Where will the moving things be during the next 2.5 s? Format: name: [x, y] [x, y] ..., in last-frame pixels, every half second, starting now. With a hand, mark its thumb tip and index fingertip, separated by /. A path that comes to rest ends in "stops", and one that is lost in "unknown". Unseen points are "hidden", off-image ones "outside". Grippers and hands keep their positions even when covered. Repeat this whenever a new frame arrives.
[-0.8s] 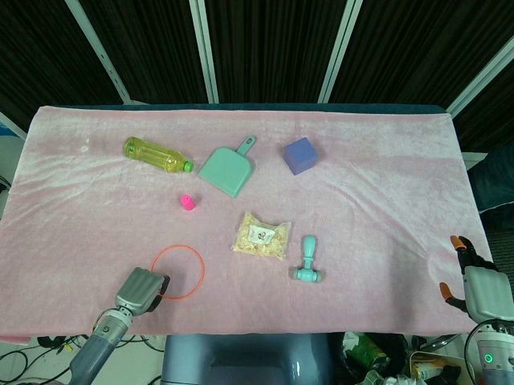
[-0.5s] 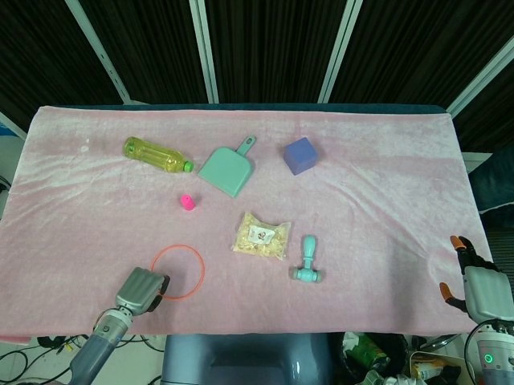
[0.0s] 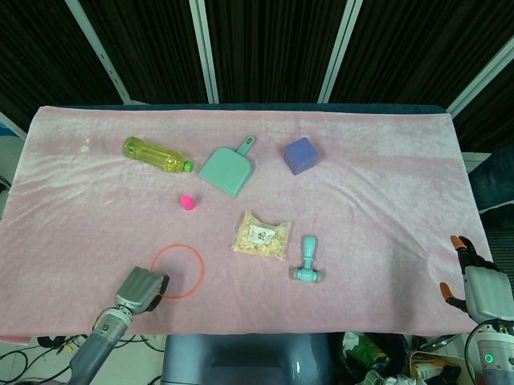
orange plastic ring: [177, 271] [173, 261] [179, 227] [186, 197] [185, 200] [185, 201]
left robot hand: [159, 297]/[160, 293] [157, 286]/[160, 282] [164, 254]/[166, 250] [171, 223]/[173, 219] [179, 234]/[182, 218] [184, 245]/[191, 218]

